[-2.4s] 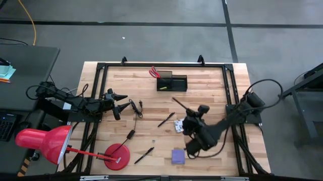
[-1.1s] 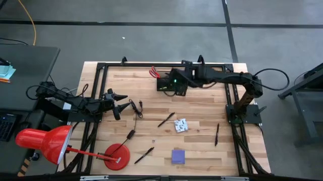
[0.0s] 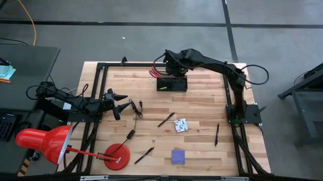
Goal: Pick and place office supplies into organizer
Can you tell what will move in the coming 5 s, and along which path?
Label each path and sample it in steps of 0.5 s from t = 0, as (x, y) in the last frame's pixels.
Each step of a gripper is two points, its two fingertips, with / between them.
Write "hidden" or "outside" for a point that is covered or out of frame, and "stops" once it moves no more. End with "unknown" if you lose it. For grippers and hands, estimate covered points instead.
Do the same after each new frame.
robot's right gripper: (177, 74)/(177, 73) (173, 75)/(173, 74) (172, 76)/(172, 74) (170, 75)/(170, 73) (173, 73)/(173, 69) (170, 77)/(171, 73) (175, 85)/(176, 81) (186, 100)/(188, 95) (197, 114)/(200, 110) (203, 121)/(206, 118) (202, 130)/(204, 127)

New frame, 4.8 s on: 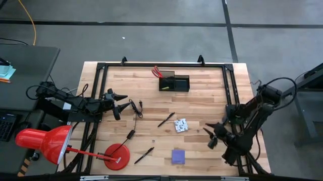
small paper clip: (198, 129) (198, 129) (198, 129) (198, 129) (198, 129) (197, 128) (192, 125) (180, 118) (169, 110) (163, 100) hidden
robot's right gripper: (203, 128)/(205, 124) (201, 132)/(202, 129) (200, 133)/(201, 129) (199, 132)/(200, 129) (197, 131)/(199, 128) (198, 129)/(198, 129) (195, 127)/(195, 127) (183, 120)/(183, 120) (167, 111)/(167, 111) (162, 92)/(162, 92) (167, 86)/(167, 86)

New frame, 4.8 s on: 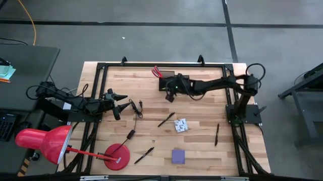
robot's right gripper: (166, 87)/(166, 86) (168, 85)/(168, 85) (168, 84)/(168, 83) (167, 84)/(168, 84) (165, 88)/(166, 86) (170, 103)/(171, 102) (177, 122)/(178, 120) (187, 140)/(188, 138) (185, 164)/(185, 163) (193, 170)/(194, 169) (206, 158)/(207, 157)

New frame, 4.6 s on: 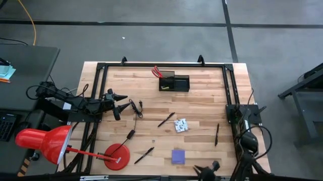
robot's right gripper: (193, 167)/(194, 166) (205, 154)/(206, 154) (202, 152)/(202, 152) (194, 146)/(194, 146) (197, 144)/(201, 144) (203, 149)/(207, 150) (213, 147)/(217, 148) (216, 140)/(220, 140) (215, 136)/(218, 137) stops

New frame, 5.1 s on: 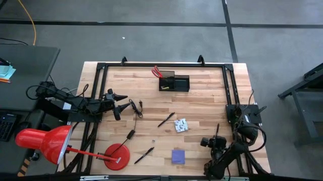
black pen: (217, 135) (217, 135) (217, 135) (217, 135) (217, 135) (217, 135) (215, 134) (213, 134) (208, 134) (202, 130) (195, 125)
robot's right gripper: (215, 135)/(218, 136) (216, 136)/(220, 136) (213, 135)/(217, 135) (213, 135)/(217, 135) (213, 135)/(217, 135) (213, 135)/(217, 135) (213, 135)/(215, 135) (212, 135)/(213, 135) (209, 134)/(209, 134) (202, 132)/(202, 131) (195, 126)/(195, 126)

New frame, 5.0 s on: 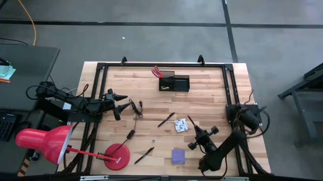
black pen: (195, 125) (186, 113) (177, 102) (170, 87) (166, 76) (166, 73) hidden hidden hidden hidden hidden
robot's right gripper: (195, 126)/(195, 126) (194, 109)/(194, 108) (184, 99)/(184, 98) (178, 86)/(179, 85) (179, 75)/(179, 74) (174, 74)/(174, 73) (171, 74)/(171, 73) (171, 76)/(171, 76) (168, 76)/(168, 75) (170, 76)/(169, 72) (161, 90)/(161, 86)

